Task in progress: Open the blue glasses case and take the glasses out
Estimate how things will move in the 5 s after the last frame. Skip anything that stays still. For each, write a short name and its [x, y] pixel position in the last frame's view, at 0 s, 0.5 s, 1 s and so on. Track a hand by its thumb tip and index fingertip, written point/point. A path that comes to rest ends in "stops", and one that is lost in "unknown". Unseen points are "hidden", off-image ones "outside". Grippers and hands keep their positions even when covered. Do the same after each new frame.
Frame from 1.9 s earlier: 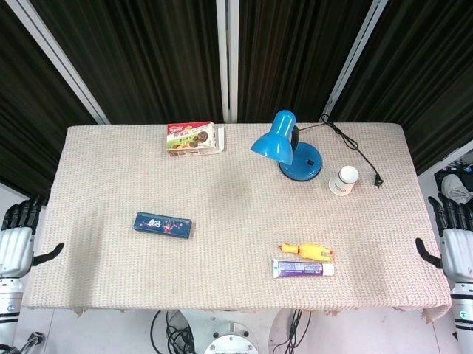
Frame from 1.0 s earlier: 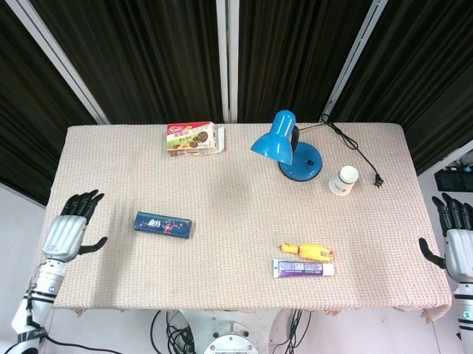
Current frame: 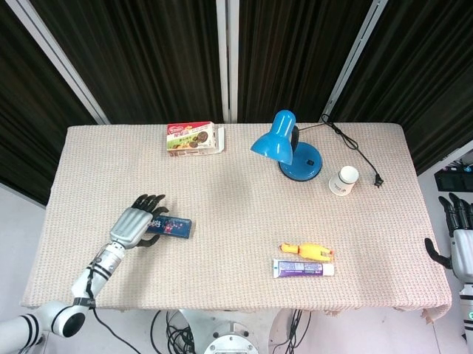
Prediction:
blue glasses case: [163, 225] [163, 225] [163, 226] [167, 229] [170, 229] [170, 228] [172, 221] [172, 220] [172, 220] [170, 221] [160, 235]
thin-framed glasses: hidden hidden hidden hidden hidden [172, 231] [172, 231] [172, 231] [172, 231] [172, 232] [169, 241]
left robot hand: [158, 236]/[168, 211] [160, 233]/[168, 215] [160, 234]/[168, 216] [164, 236]/[172, 218] [168, 236]/[175, 218] [167, 219]/[176, 201] [163, 195]/[169, 163] [153, 228]/[163, 209] [139, 243]/[152, 222] [135, 249]/[146, 235] [146, 264]/[153, 253]
right robot hand: [427, 239]/[440, 197] [426, 240]/[438, 198] [424, 240]/[435, 199] stops

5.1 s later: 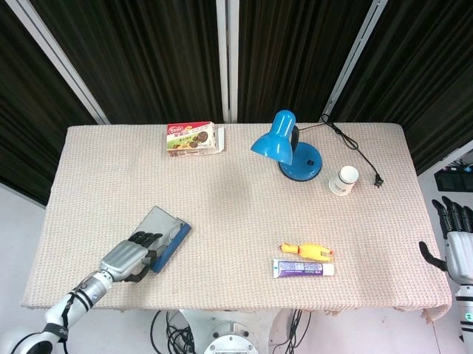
blue glasses case: [158, 239] [178, 245] [186, 247] [186, 247] [183, 248] [172, 252] [164, 258] [164, 265] stops
thin-framed glasses: [168, 243] [187, 246] [194, 247] [194, 247] [193, 247] [184, 246] [171, 245] [163, 251] stops
left robot hand: [149, 267]/[155, 257] [175, 265]/[183, 256] [195, 252]/[204, 244] [206, 248]/[219, 239] [199, 245]/[213, 233] [184, 233]/[192, 224] [160, 228]/[166, 225] [145, 243]/[148, 237] [146, 247]/[149, 237] [154, 241]/[163, 218] [163, 255]/[170, 236]

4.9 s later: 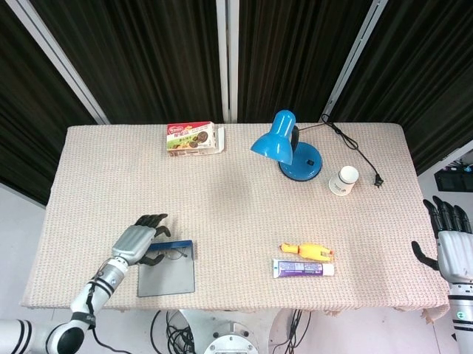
blue glasses case: [166, 268] [166, 268] [166, 266] [166, 265] [169, 254] [166, 233] [171, 219] [171, 210] stops
thin-framed glasses: [163, 254] [163, 254] [163, 252] [163, 251] [164, 240] [164, 224] [168, 224] [169, 221] stops
left robot hand: [163, 256]/[169, 236] [167, 251]/[171, 236] [168, 249]/[171, 237] [169, 248]/[171, 238] [169, 237]/[172, 227] [167, 219]/[170, 209] [172, 206]/[174, 197] [175, 200]/[178, 174] [176, 207]/[179, 173] [169, 230]/[171, 202] [167, 227]/[169, 208]
right robot hand: [414, 242]/[424, 200] [416, 243]/[426, 201] [416, 242]/[426, 200] [417, 242]/[428, 200] [416, 242]/[427, 200] [417, 243]/[427, 201] [418, 243]/[429, 202] [419, 243]/[429, 202] [420, 243]/[430, 201] stops

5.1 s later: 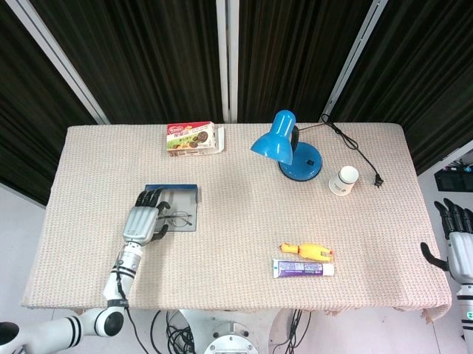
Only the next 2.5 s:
thin-framed glasses: [169, 220] [169, 220] [169, 227] [167, 228] [162, 237] [153, 257]
left robot hand: [167, 226]/[169, 207] [168, 226]/[168, 217] [168, 230]/[168, 223] [164, 230]/[164, 224] [159, 239]/[158, 233] [150, 258]/[149, 252]

